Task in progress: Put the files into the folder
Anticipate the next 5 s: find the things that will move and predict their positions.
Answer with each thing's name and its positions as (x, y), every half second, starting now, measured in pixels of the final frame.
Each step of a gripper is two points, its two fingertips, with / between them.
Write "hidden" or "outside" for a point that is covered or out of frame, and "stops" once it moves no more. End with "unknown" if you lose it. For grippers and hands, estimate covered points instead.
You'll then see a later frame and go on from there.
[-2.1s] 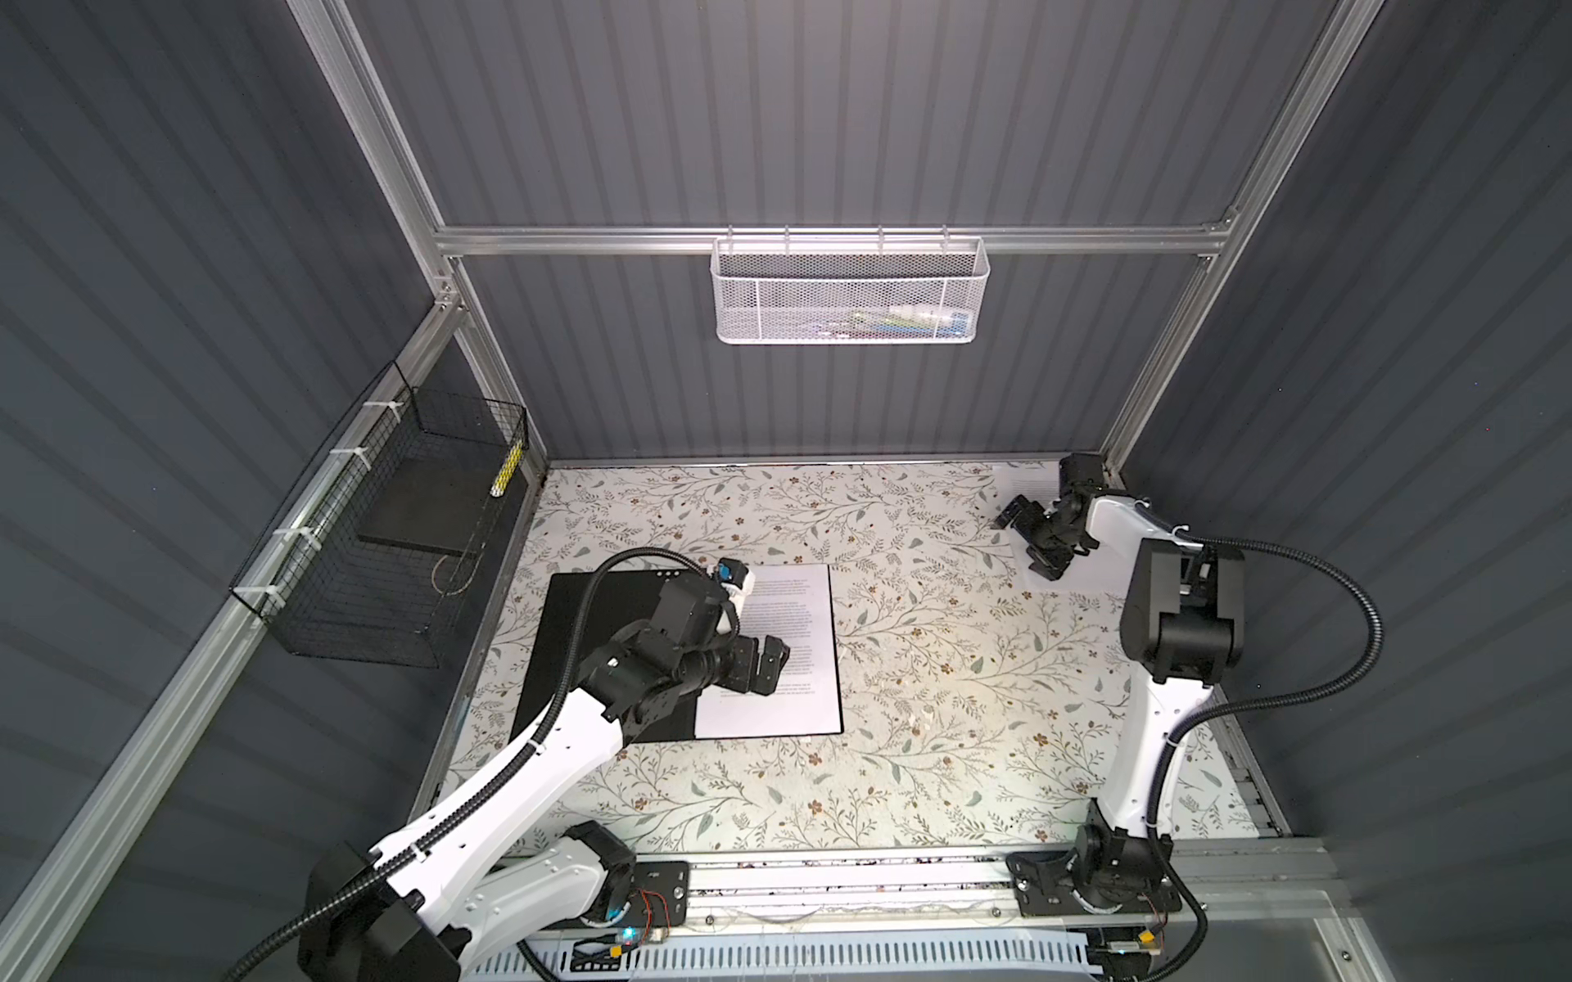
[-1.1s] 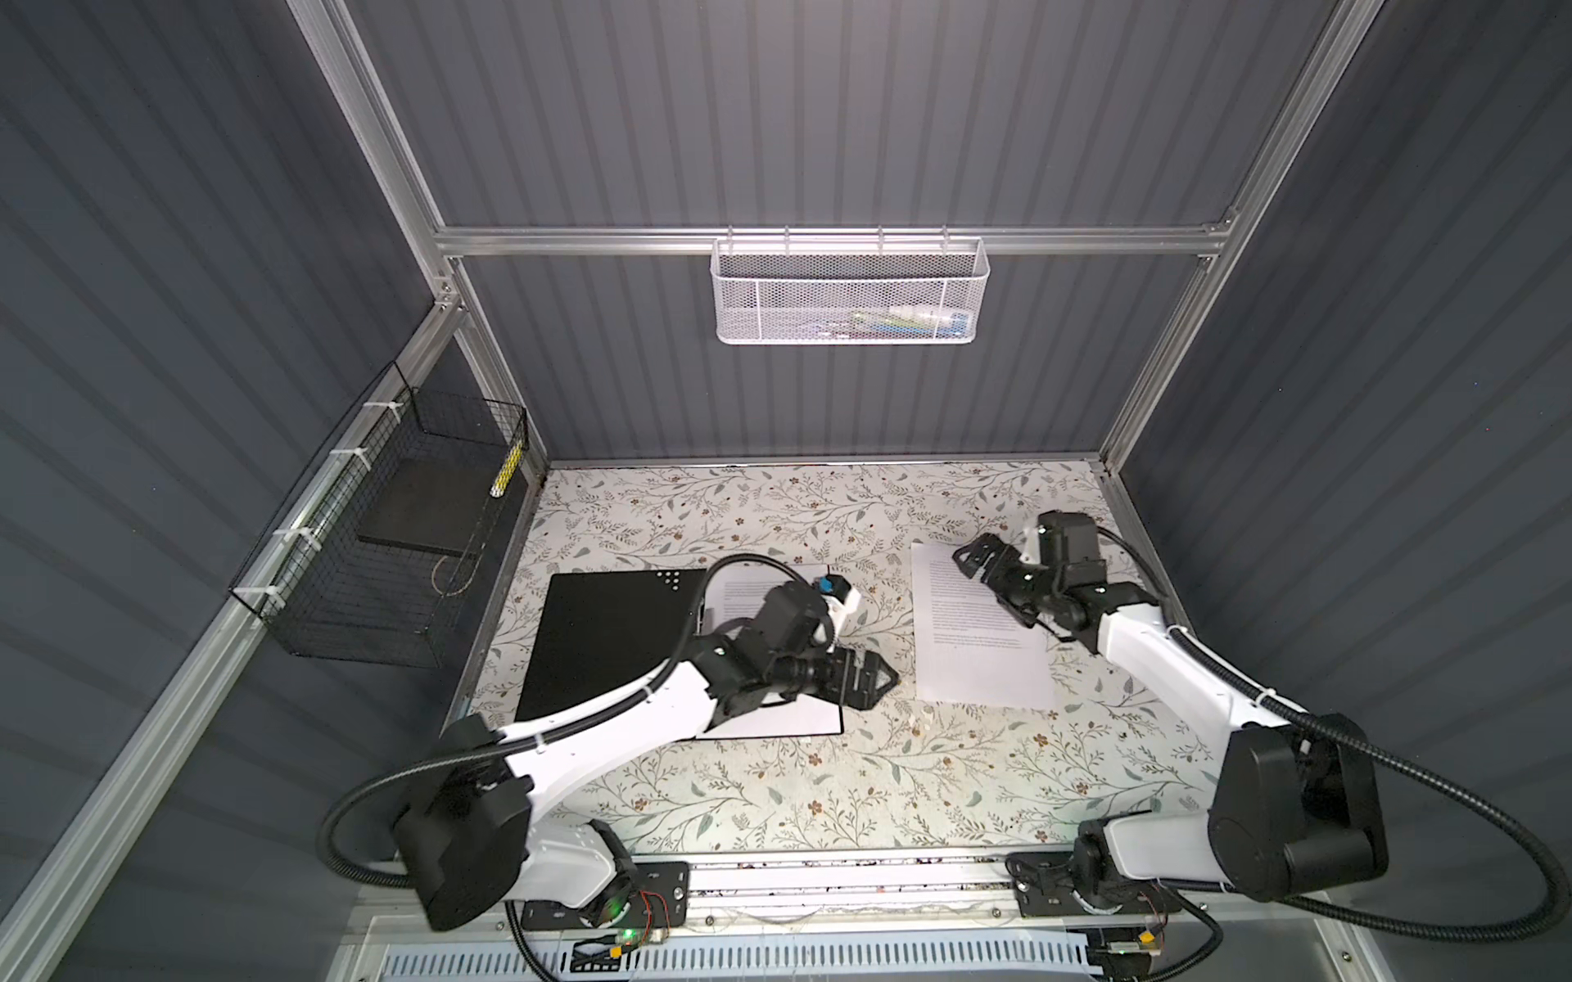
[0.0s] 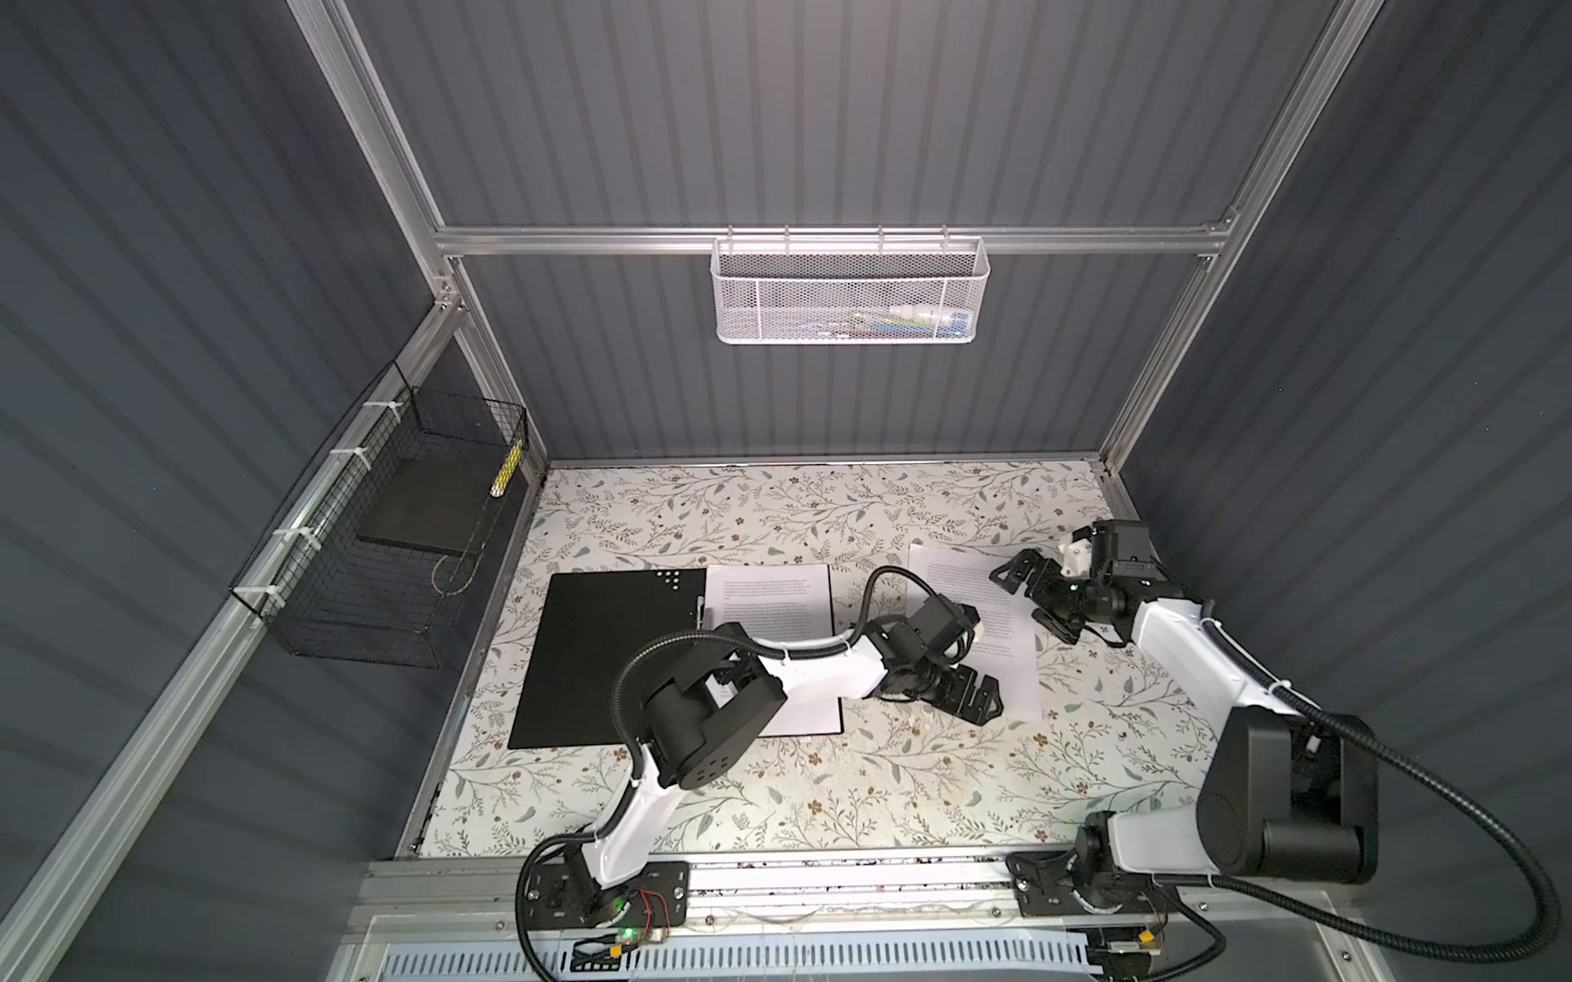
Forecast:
white printed paper sheet: (973, 628) (956, 638) (943, 646) (938, 648) (936, 641) (932, 626) (931, 622) (937, 623) (960, 624) (926, 610) (848, 588)
robot's left gripper: (948, 690)/(1001, 711) (901, 699)/(952, 729) (893, 700)/(944, 732) (889, 698)/(939, 729) (890, 689)/(940, 718) (897, 682)/(947, 711) (898, 682)/(948, 710) (900, 683)/(950, 707) (925, 612)/(973, 632) (780, 602)/(844, 631) (701, 619)/(769, 647)
robot's right gripper: (992, 575)/(1032, 612) (986, 553)/(1030, 585) (973, 569)/(1019, 599) (967, 571)/(1015, 599) (950, 579)/(999, 602) (935, 578)/(974, 610) (945, 595)/(967, 615) (964, 613)/(966, 615) (994, 608)/(996, 609) (977, 591)/(980, 591) (833, 562)/(835, 562)

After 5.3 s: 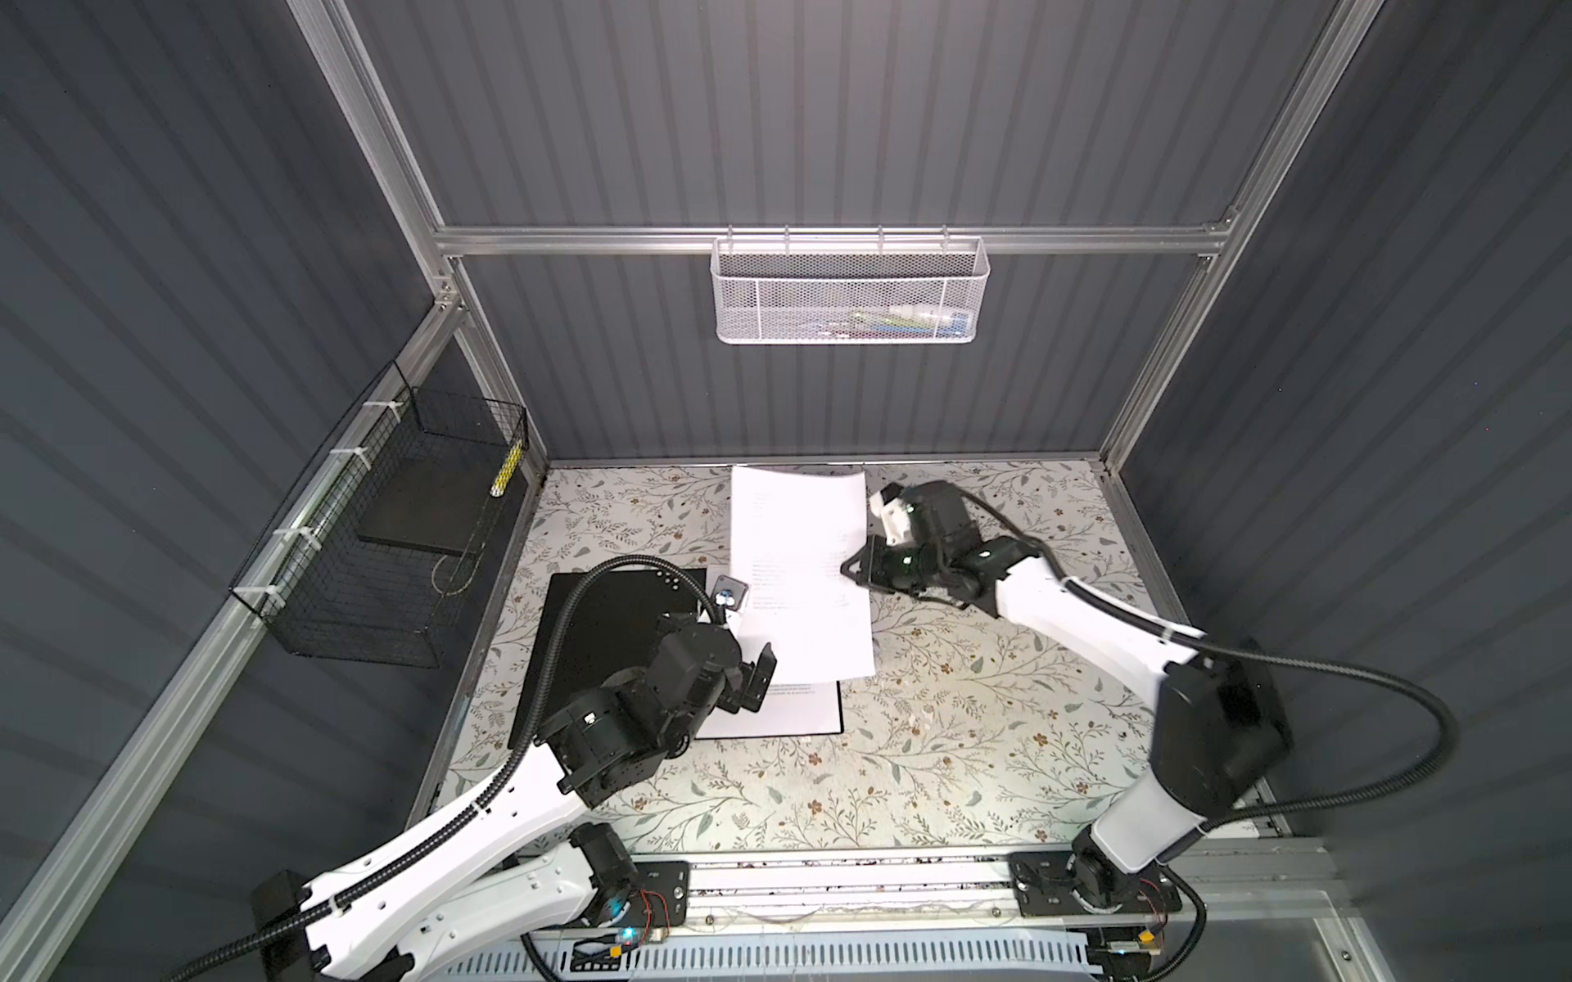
white printed paper sheet: (801, 574) (782, 650) (769, 646) stops
robot's right gripper: (840, 570)/(842, 571) (827, 633)/(828, 633) (813, 629)/(815, 629) (804, 630)/(806, 631) (802, 631)/(804, 632) stops

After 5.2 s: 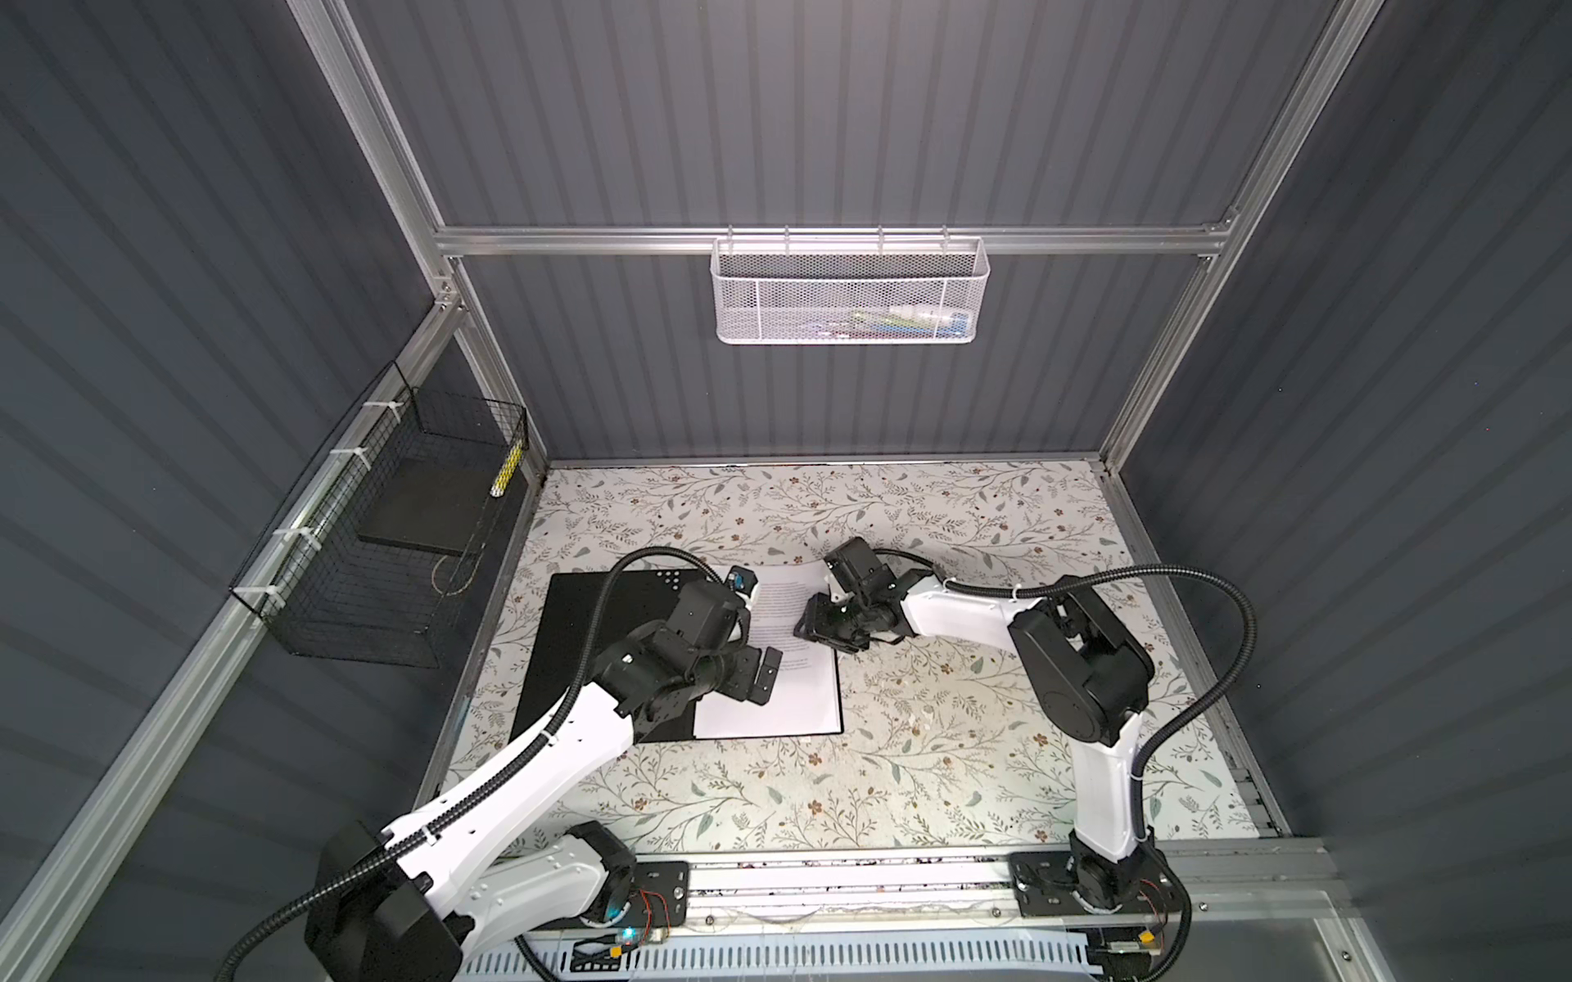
white printed paper sheet: (766, 648) (766, 648) (766, 648) (771, 648) (776, 648) (864, 636) (890, 634) (901, 635) (912, 636) stops
open black clip folder: (683, 653) (683, 653) (683, 653) (688, 653) (693, 653) (781, 649) (807, 647) (817, 647) (828, 646) stops
robot's left gripper: (716, 638)/(776, 661) (713, 639)/(776, 654) (666, 646)/(723, 626) (680, 653)/(728, 627) (705, 656)/(752, 634) (791, 650)/(839, 641) (837, 651)/(887, 645) (813, 619)/(854, 603) (834, 607)/(869, 591) (844, 592)/(873, 578) (850, 601)/(873, 582)
robot's right gripper: (793, 632)/(816, 640) (797, 622)/(846, 635) (843, 642)/(890, 658) (843, 646)/(888, 663) (848, 641)/(891, 661) (913, 629)/(955, 660) (982, 638)/(1028, 677) (956, 647)/(1003, 677) (942, 649)/(989, 677) stops

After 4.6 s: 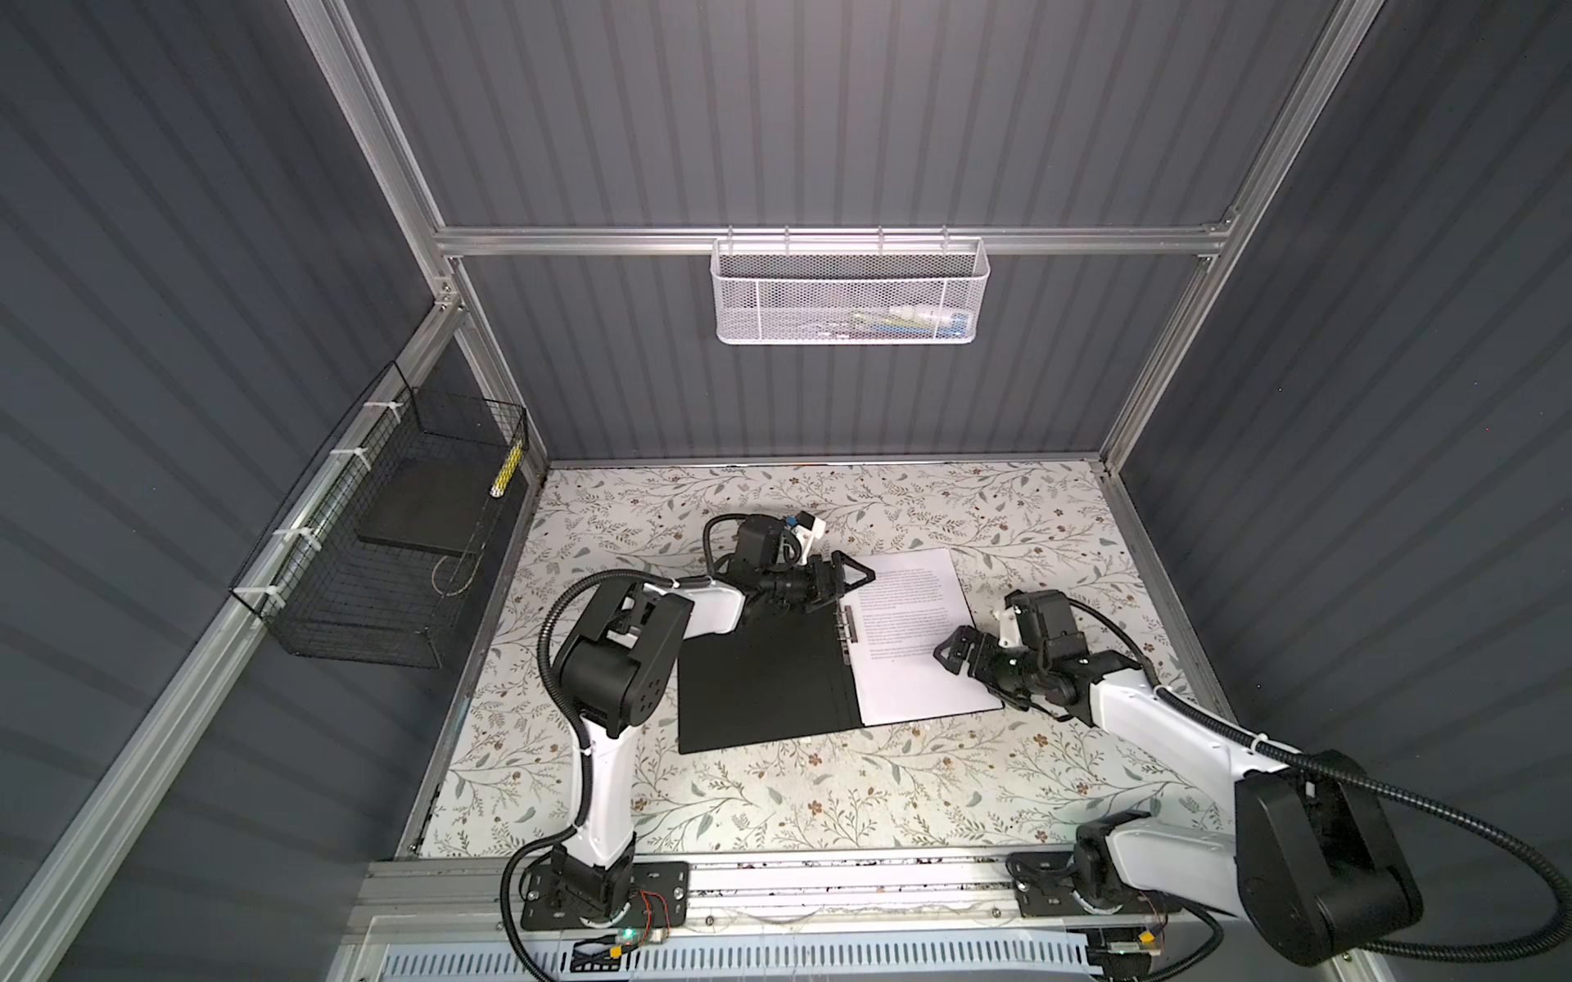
robot's left gripper: (846, 590)/(875, 575) (852, 607)/(875, 587) (868, 604)/(891, 589) (817, 574)/(857, 574) (744, 689)/(795, 686) (743, 710)/(793, 705) stops
robot's right gripper: (936, 652)/(982, 679) (935, 649)/(980, 677) (946, 631)/(983, 666) (938, 630)/(964, 661) (851, 620)/(866, 641) (836, 615)/(844, 628) stops

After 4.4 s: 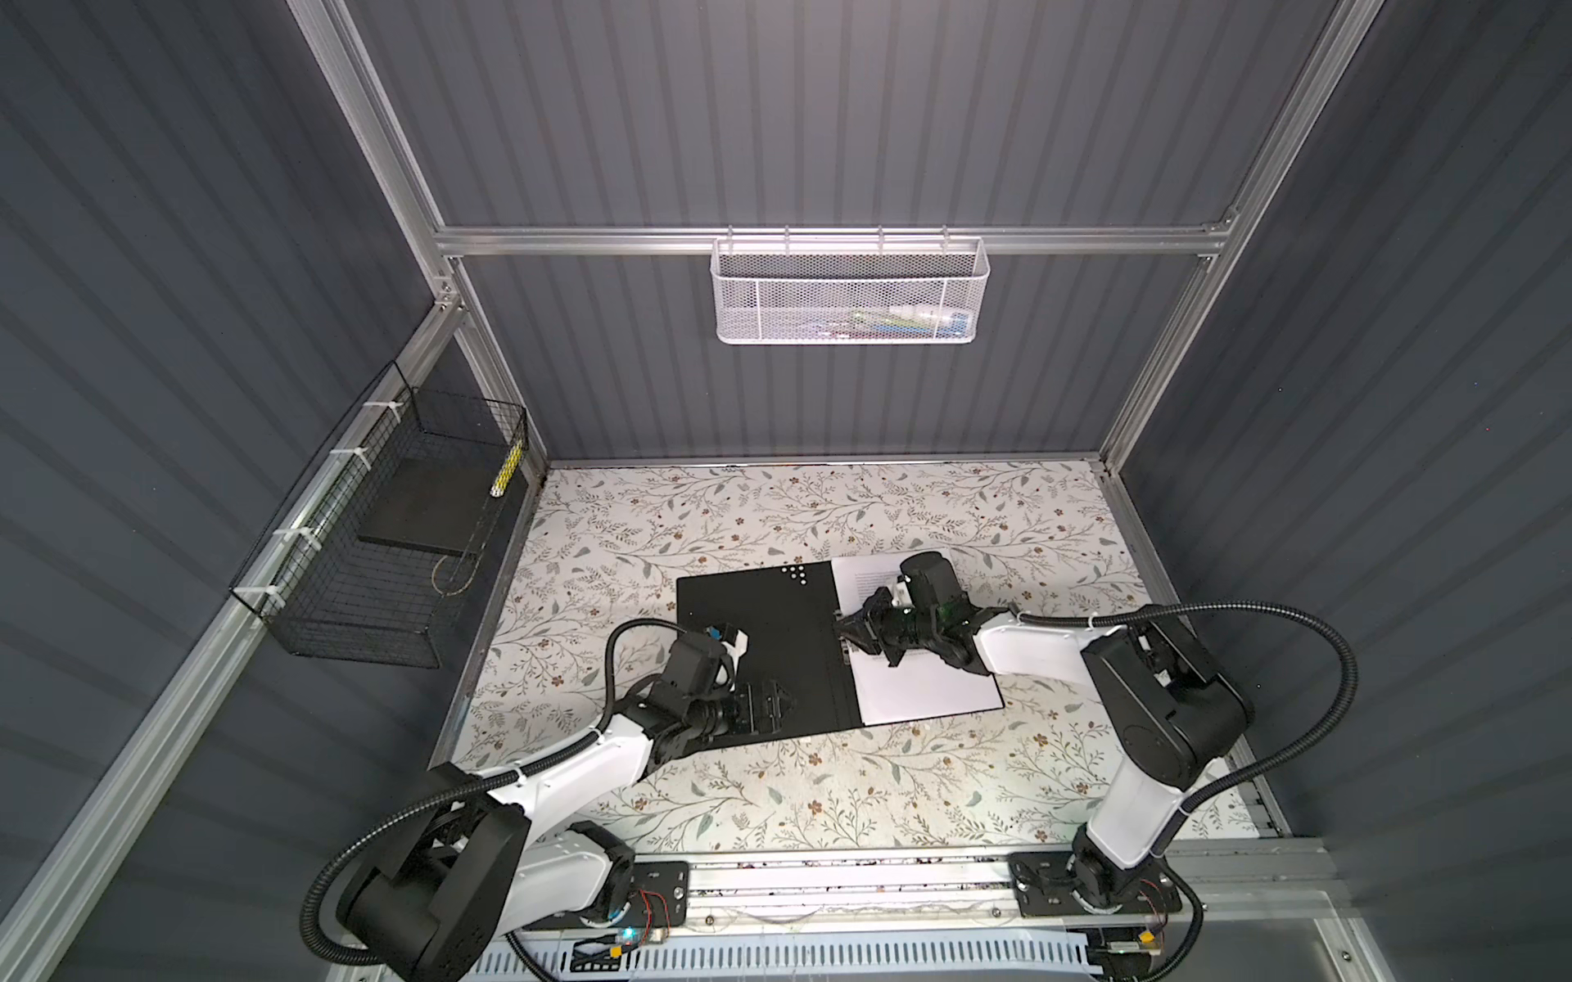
robot's left gripper: (745, 708)/(794, 703) (745, 708)/(794, 703) (745, 708)/(795, 703) (749, 702)/(797, 698) (752, 698)/(800, 694) (750, 694)/(799, 689) (738, 690)/(788, 679) (736, 688)/(787, 675) (769, 656)/(817, 646) (830, 614)/(868, 602) (839, 606)/(872, 594)
robot's right gripper: (835, 625)/(838, 630) (841, 619)/(845, 627) (841, 620)/(845, 628) (841, 621)/(844, 628) (841, 624)/(843, 628) (844, 633)/(845, 634) (849, 645)/(850, 647) (855, 655)/(857, 656) (858, 615)/(873, 630) (904, 624)/(934, 652) (916, 636)/(946, 664)

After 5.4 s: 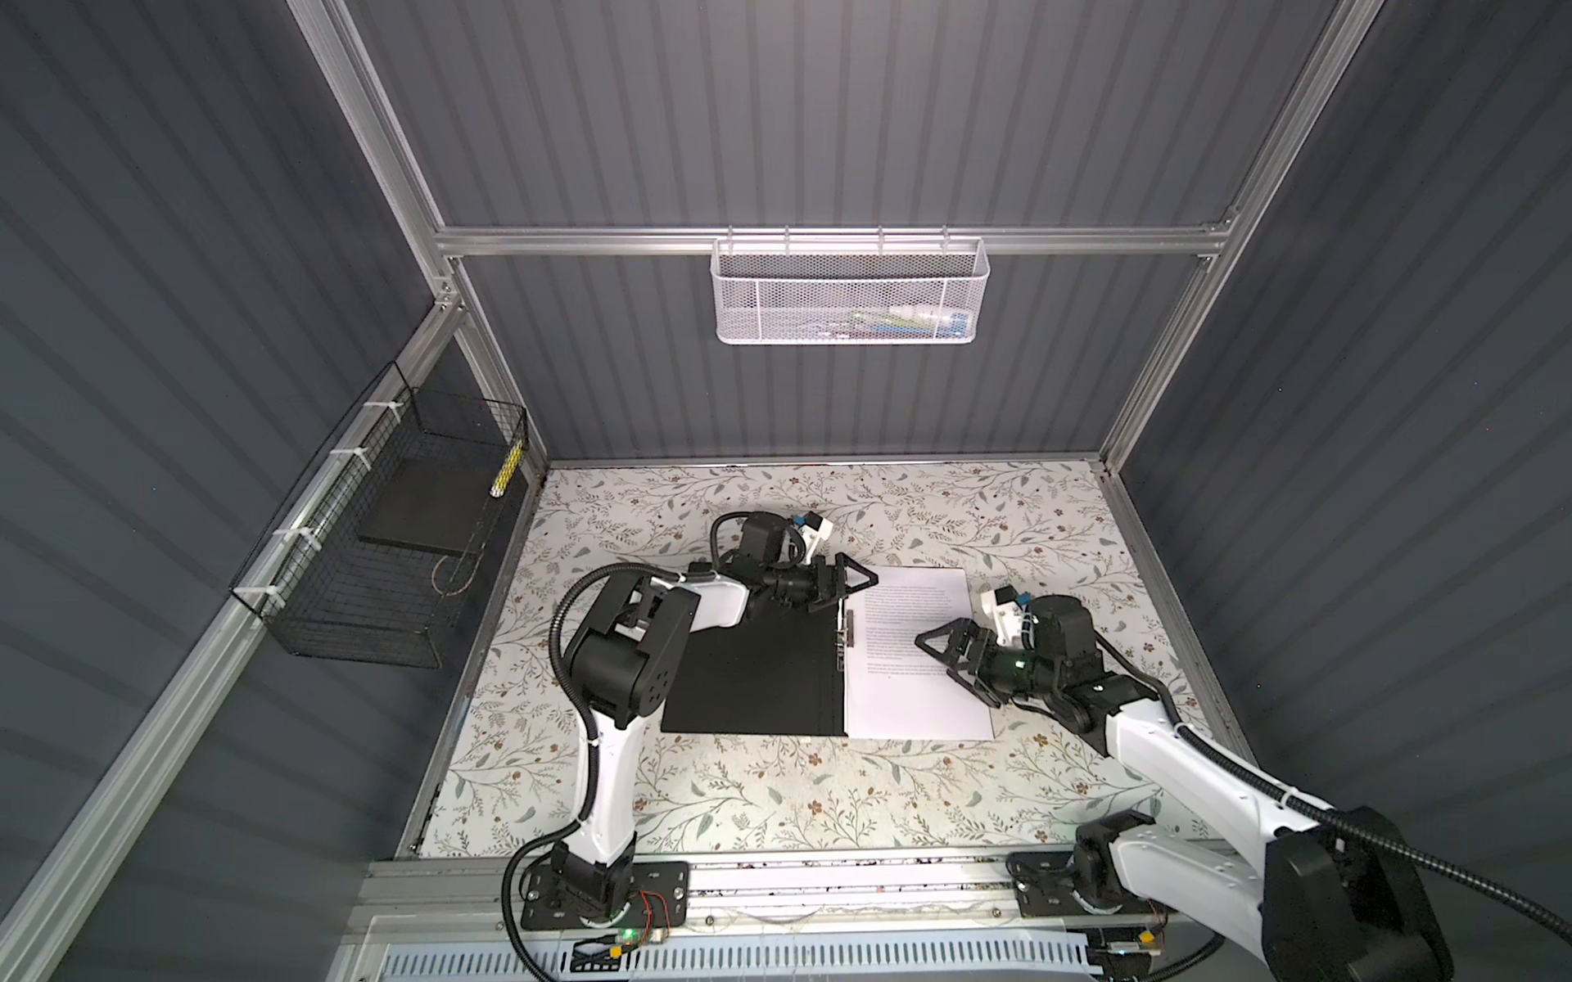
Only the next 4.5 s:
white printed paper sheet: (914, 653) (914, 653) (915, 654) (915, 655) (916, 655) (914, 653) (914, 653) (916, 650) (913, 634) (911, 621)
robot's left gripper: (849, 591)/(877, 578) (861, 614)/(881, 598) (855, 594)/(881, 585) (742, 629)/(794, 626) (720, 673)/(775, 669) (720, 677)/(775, 673) (718, 690)/(773, 685) (719, 685)/(773, 680) (725, 684)/(778, 677) (728, 678)/(779, 660)
robot's right gripper: (918, 640)/(947, 669) (920, 633)/(948, 669) (908, 616)/(928, 654) (837, 612)/(846, 635) (836, 624)/(841, 640) stops

